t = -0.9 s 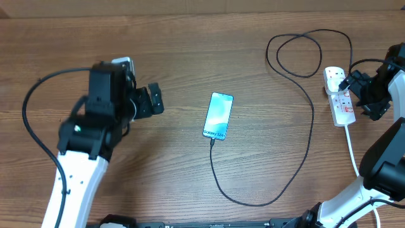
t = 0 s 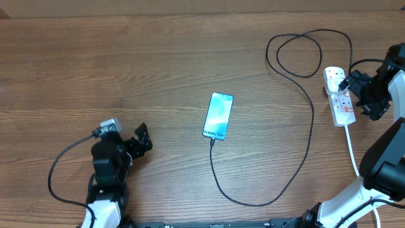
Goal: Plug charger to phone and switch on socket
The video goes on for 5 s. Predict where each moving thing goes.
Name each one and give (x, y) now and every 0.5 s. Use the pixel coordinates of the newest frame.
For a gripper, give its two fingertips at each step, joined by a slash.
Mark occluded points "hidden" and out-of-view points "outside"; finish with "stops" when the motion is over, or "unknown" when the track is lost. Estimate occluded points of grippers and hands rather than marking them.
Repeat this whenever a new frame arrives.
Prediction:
robot's left gripper: (119, 135)/(144, 126) (116, 149)/(142, 139) (103, 138)/(134, 131) (107, 134)/(142, 134) stops
robot's right gripper: (340, 91)/(363, 111) (340, 91)/(363, 112) (340, 91)/(363, 111) (340, 91)/(363, 111) (340, 91)/(363, 111) (340, 91)/(363, 111) (341, 89)/(364, 110) (351, 79)/(375, 101) (362, 59)/(392, 82) (318, 80)/(349, 93) (278, 120)/(306, 127)

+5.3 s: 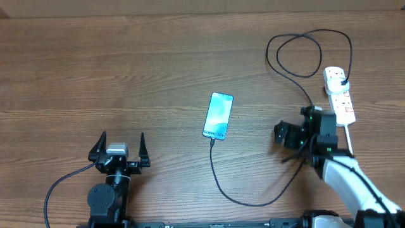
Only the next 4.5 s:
robot's right gripper: (276, 129)/(303, 134) (275, 139)/(302, 142) (274, 145)/(301, 148) (280, 136)/(307, 136) (288, 128)/(319, 126) stops

